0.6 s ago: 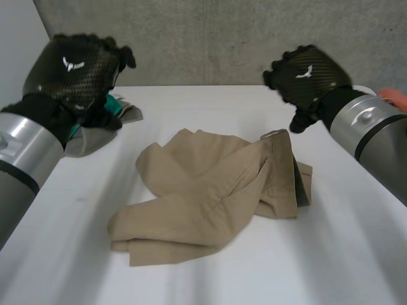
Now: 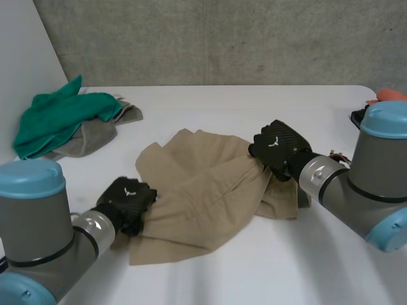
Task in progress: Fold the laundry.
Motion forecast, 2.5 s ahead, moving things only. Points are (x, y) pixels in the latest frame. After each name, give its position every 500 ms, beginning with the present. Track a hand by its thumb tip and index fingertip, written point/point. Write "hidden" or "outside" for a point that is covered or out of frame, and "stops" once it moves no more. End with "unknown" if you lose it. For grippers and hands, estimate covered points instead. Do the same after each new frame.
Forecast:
khaki shorts: (209, 194) (194, 48) (186, 116) (186, 144) (187, 160) (189, 177)
left black-gloved robot hand: (142, 225)/(155, 196) outside outside outside outside (141, 235)/(156, 198)
right black-gloved robot hand: (268, 168)/(251, 151) outside (307, 37)/(304, 10) (295, 80)/(290, 57) (280, 133)/(273, 116) (265, 186)/(256, 175)

